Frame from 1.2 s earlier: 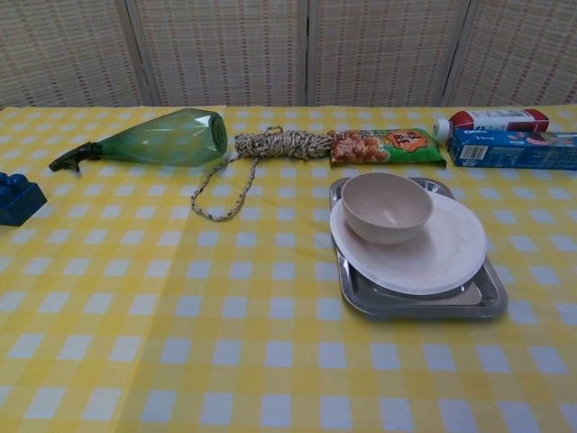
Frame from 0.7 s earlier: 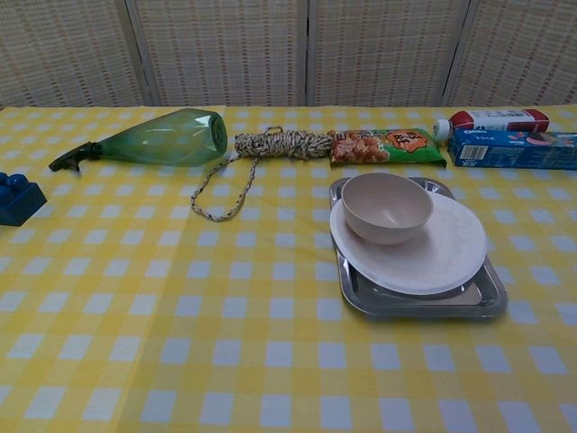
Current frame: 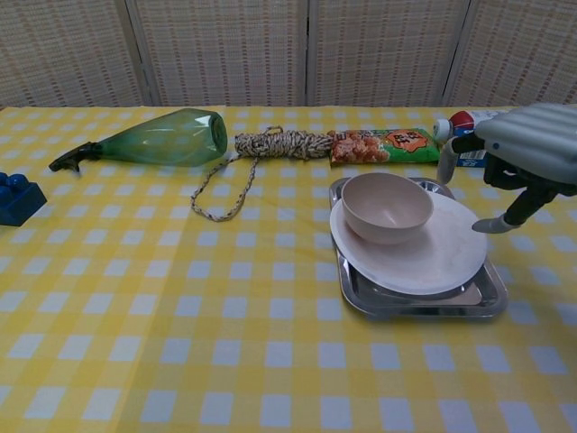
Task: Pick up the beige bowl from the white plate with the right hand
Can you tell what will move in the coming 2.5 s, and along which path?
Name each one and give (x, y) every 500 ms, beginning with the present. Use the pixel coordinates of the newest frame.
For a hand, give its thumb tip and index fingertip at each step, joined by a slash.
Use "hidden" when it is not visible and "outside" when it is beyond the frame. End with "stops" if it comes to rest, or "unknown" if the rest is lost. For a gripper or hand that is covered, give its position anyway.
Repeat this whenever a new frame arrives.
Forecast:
beige bowl: (387, 207) (393, 195) (401, 180) (357, 165) (292, 192) (261, 217)
right robot hand: (474, 226)/(443, 181) (442, 231)/(427, 202) (415, 229)/(418, 217) (362, 221)/(369, 212) (315, 237)/(307, 218) (309, 244)/(279, 212)

